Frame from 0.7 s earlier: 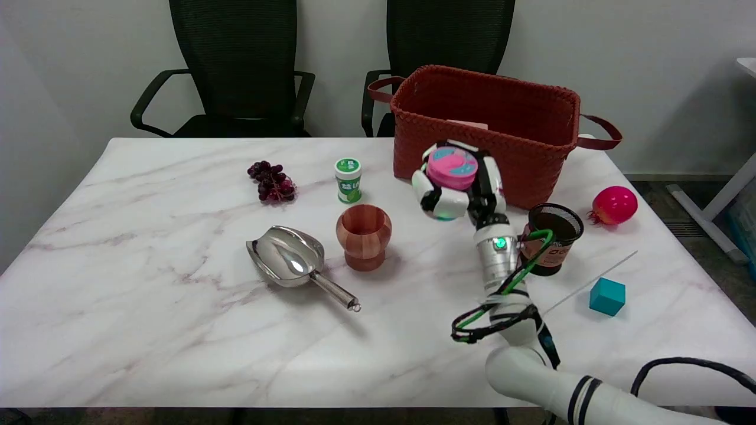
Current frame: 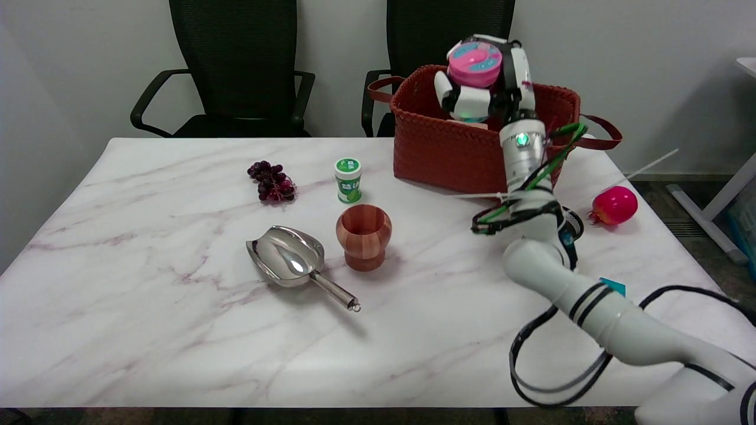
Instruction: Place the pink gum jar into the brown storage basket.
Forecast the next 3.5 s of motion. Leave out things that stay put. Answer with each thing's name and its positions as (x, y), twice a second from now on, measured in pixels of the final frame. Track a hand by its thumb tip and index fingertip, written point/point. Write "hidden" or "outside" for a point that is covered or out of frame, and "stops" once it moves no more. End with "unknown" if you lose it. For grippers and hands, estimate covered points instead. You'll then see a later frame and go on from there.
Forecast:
pink gum jar: (474, 81) (483, 88) (491, 95) (500, 107) (505, 142) (498, 152) stops
white five-fingered robot hand: (439, 77)/(451, 54) (450, 88)/(464, 61) (461, 99)/(477, 67) (470, 110)/(493, 71) (471, 121)/(519, 68) (499, 98)/(547, 49) (524, 99)/(588, 36) (546, 107)/(633, 25)

